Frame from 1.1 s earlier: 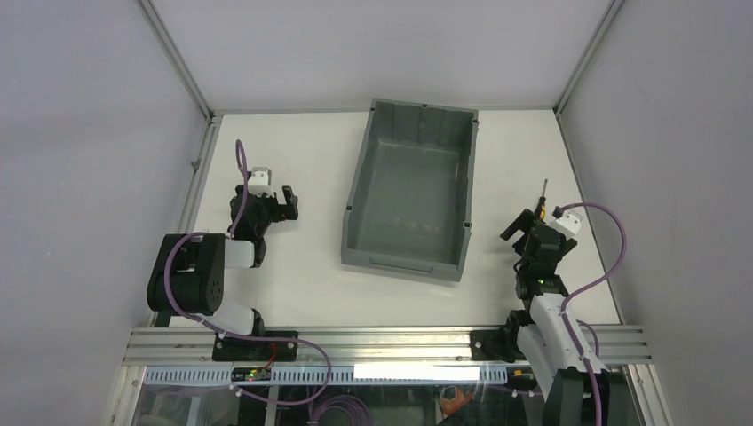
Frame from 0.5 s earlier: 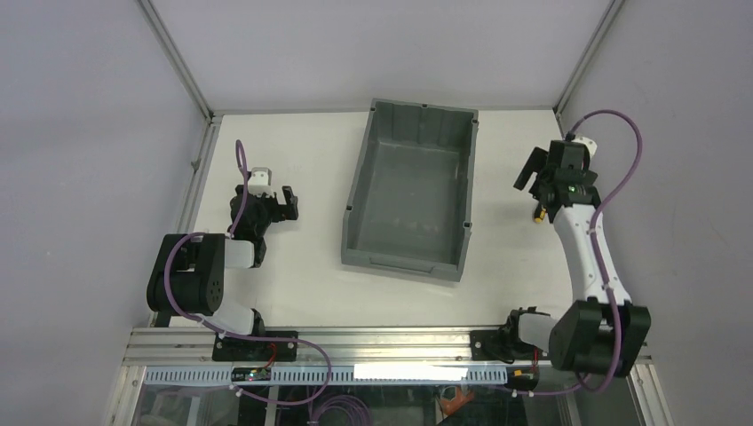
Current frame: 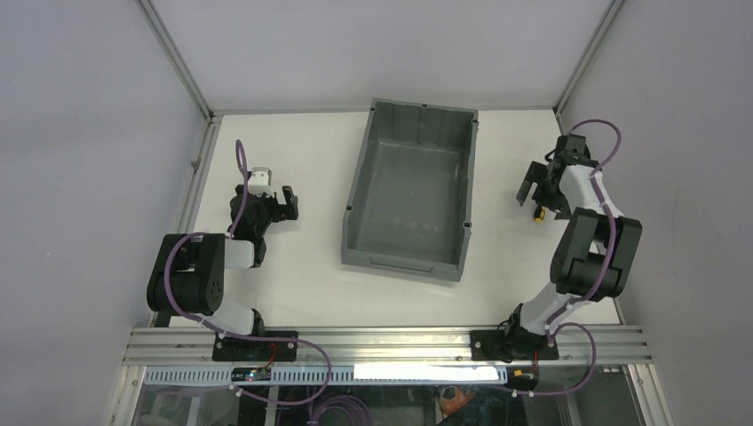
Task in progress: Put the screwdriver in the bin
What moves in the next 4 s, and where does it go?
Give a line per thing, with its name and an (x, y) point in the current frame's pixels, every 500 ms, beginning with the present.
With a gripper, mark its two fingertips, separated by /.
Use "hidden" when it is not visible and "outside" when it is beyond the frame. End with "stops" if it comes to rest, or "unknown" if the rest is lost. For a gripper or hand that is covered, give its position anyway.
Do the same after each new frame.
screwdriver with black and yellow handle: (541, 202) (539, 199) (547, 183) (534, 142) (457, 128) (438, 158) (419, 187) (415, 194) (415, 194)
robot's right gripper: (523, 204)/(555, 216) (529, 213)/(539, 217) (538, 207)/(542, 208) (543, 157)/(549, 159) (438, 146)/(445, 147) (417, 188)/(424, 189) (407, 204)/(429, 205) (405, 159)/(439, 162) (526, 139)/(561, 156)

